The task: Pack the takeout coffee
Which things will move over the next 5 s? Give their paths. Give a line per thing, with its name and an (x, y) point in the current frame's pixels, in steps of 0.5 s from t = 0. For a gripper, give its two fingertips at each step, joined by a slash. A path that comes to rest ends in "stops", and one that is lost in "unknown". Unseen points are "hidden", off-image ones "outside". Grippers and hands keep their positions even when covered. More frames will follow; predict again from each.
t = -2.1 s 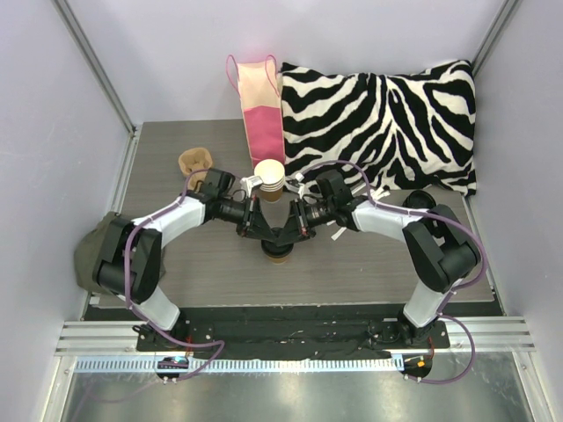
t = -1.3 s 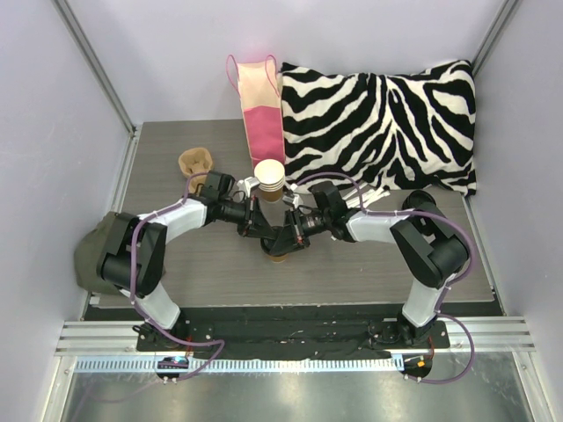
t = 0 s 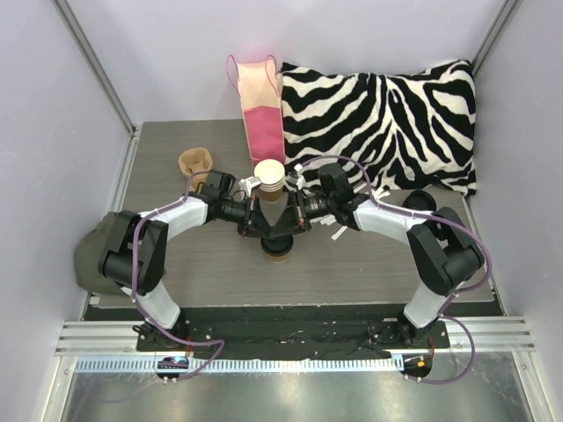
brown coffee cup with black lid: (277, 245) (277, 245) (277, 245) (277, 244) (277, 243) (276, 241) (276, 238) (275, 235) (273, 234) (273, 231) (280, 237)
robot's left gripper: (276, 237)/(276, 237) (276, 237)/(276, 237) (276, 237)/(276, 237) (276, 237)/(276, 237) (277, 230)/(277, 230) (278, 220)/(278, 220) (271, 227)/(271, 227) (266, 223)/(267, 223) (255, 225)/(257, 224) (256, 233)/(258, 232) (265, 241)/(266, 241)
robot's right gripper: (271, 235)/(271, 235) (273, 256)/(273, 256) (273, 244)/(273, 244) (274, 257)/(274, 257) (275, 249)/(275, 249) (279, 248)/(279, 248) (287, 252)/(287, 252) (294, 245)/(296, 246) (290, 234)/(293, 235) (285, 215)/(288, 216) (285, 209)/(288, 210)

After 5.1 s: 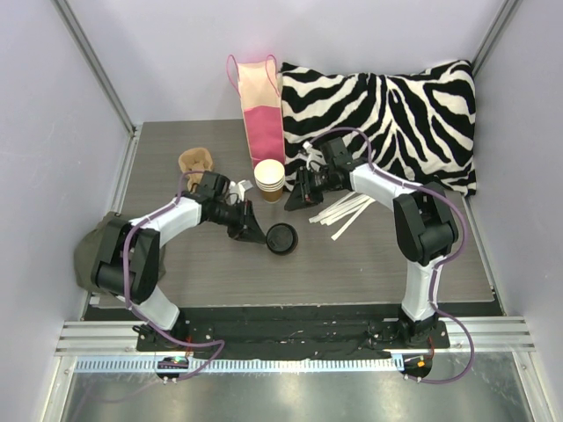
brown coffee cup with black lid: (281, 238) (291, 232) (296, 228) (296, 228) (296, 228) (294, 229) (290, 229) stops
robot's left gripper: (265, 241)/(266, 240) (267, 235)/(270, 233) (290, 214)/(291, 214) (296, 225)/(298, 224) (297, 225)/(298, 225) (297, 227)/(297, 227) (297, 223)/(299, 221) (268, 211)/(272, 210) (266, 228)/(270, 227) (268, 233)/(273, 231) (269, 230)/(274, 229)
robot's right gripper: (287, 208)/(289, 208) (304, 193)/(309, 195) (313, 211)/(316, 212) (311, 216)/(316, 217) (312, 221)/(314, 221) (308, 220)/(308, 220) (301, 215)/(306, 216) (304, 215)/(310, 216) (305, 218)/(310, 219) stops

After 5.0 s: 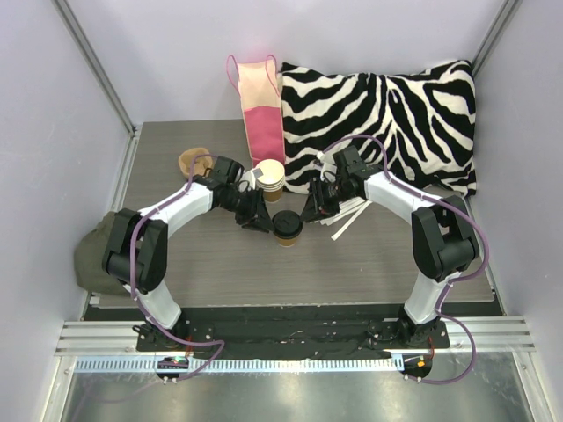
brown coffee cup with black lid: (287, 229) (287, 229) (287, 229) (283, 227) (279, 225) (278, 225) (278, 225) (278, 225) (276, 224) (270, 224) (261, 225)
robot's left gripper: (269, 230)/(274, 229) (270, 230)/(274, 229) (272, 231)/(273, 230) (273, 233)/(274, 233) (273, 240)/(275, 239) (259, 218)/(262, 216) (259, 222)/(263, 220) (261, 222)/(264, 220) (260, 222)/(264, 220) (238, 208)/(246, 204) (220, 202)/(229, 199)
robot's right gripper: (301, 220)/(306, 221) (301, 221)/(304, 221) (301, 221)/(302, 222) (296, 216)/(298, 216) (285, 208)/(295, 206) (297, 214)/(304, 214) (293, 220)/(299, 221) (292, 221)/(297, 222) (291, 221)/(295, 222) (283, 218)/(289, 220) (279, 216)/(290, 219)

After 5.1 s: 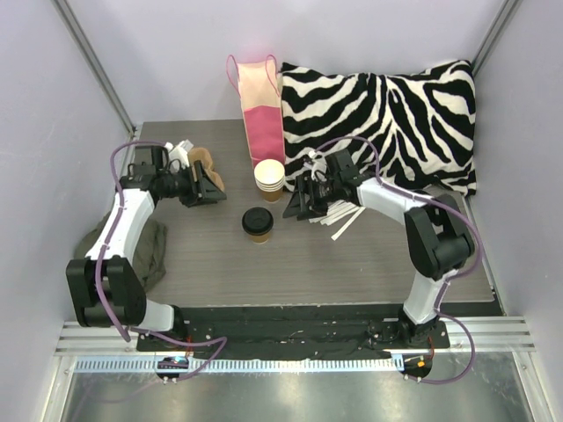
brown coffee cup with black lid: (258, 225) (255, 217) (253, 209) stops
robot's left gripper: (216, 200)/(225, 196) (196, 191)/(207, 182) (176, 176)/(192, 168) (174, 176)/(182, 172) (188, 181)/(194, 179) (186, 179)/(193, 177) (185, 176)/(191, 174) (188, 176)/(190, 175) (189, 174)/(189, 174) (182, 168)/(182, 168) (180, 177)/(184, 176)
robot's right gripper: (283, 217)/(297, 219) (262, 243)/(279, 236) (249, 223)/(267, 217) (247, 226)/(263, 220) (258, 218)/(273, 212) (258, 218)/(273, 213) (258, 219)/(273, 214) (258, 219)/(273, 215) (258, 219)/(273, 216) (251, 208)/(265, 204) (246, 200)/(260, 196)

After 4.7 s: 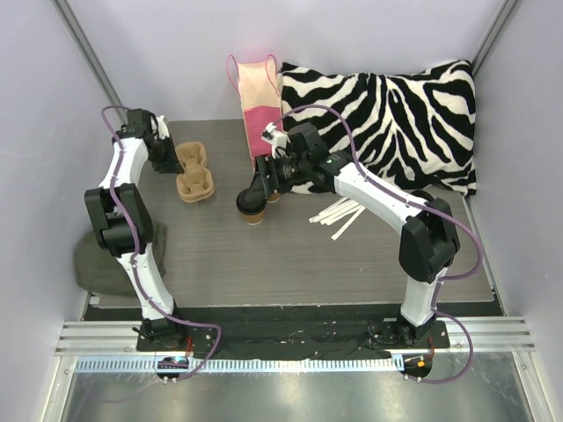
brown cardboard cup carrier: (194, 172) (191, 185) (188, 187) (188, 187) (188, 187) (189, 188) (189, 190) (187, 192) (183, 195) (183, 198) (184, 200)
brown cardboard cup carrier: (194, 174) (191, 187) (188, 189) (188, 189) (188, 189) (189, 190) (190, 192) (188, 194) (185, 197) (185, 201) (186, 203)
robot's left gripper: (182, 171)/(182, 171) (177, 176)/(185, 174) (194, 176)/(200, 175) (197, 172)/(204, 172) (196, 175)/(202, 175) (197, 178)/(201, 178) (198, 177)/(198, 177) (197, 173)/(197, 174) (191, 181)/(191, 181) stops
robot's right gripper: (246, 199)/(260, 194) (246, 200)/(260, 196) (246, 202)/(261, 198) (247, 203)/(261, 199) (247, 203)/(261, 200) (247, 203)/(261, 199) (248, 201)/(262, 198) (243, 193)/(256, 190) (225, 186)/(237, 185) (199, 198)/(207, 196) (193, 196)/(200, 196)

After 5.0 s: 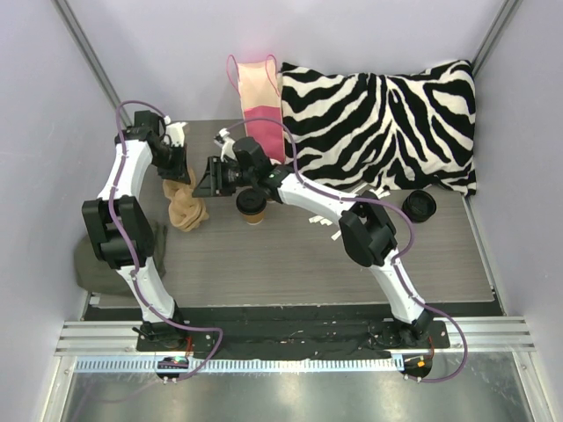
brown cardboard cup carrier: (184, 200) (184, 200) (182, 198) (179, 191) (176, 183) (181, 209) (195, 263) (210, 265) (217, 253) stops
brown cardboard cup carrier: (186, 203) (186, 203) (195, 203) (199, 202) (203, 200) (204, 198) (203, 197) (203, 196) (201, 194) (197, 186) (194, 179)
robot's left gripper: (189, 182)/(189, 182) (189, 182)/(189, 182) (189, 181)/(189, 181) (190, 181)/(191, 181) (186, 169)/(186, 169) (180, 169)/(180, 169) (209, 260)/(209, 260) (226, 267)/(226, 267) (215, 209)/(220, 227) (209, 209)/(219, 221) (185, 188)/(200, 197)
robot's right gripper: (193, 196)/(200, 196) (192, 204)/(199, 204) (193, 207)/(200, 208) (193, 209)/(201, 210) (188, 206)/(198, 205) (207, 211)/(218, 203) (270, 185)/(283, 177) (298, 175)/(313, 170) (308, 171)/(324, 167) (313, 134)/(333, 131) (281, 97)/(306, 95)

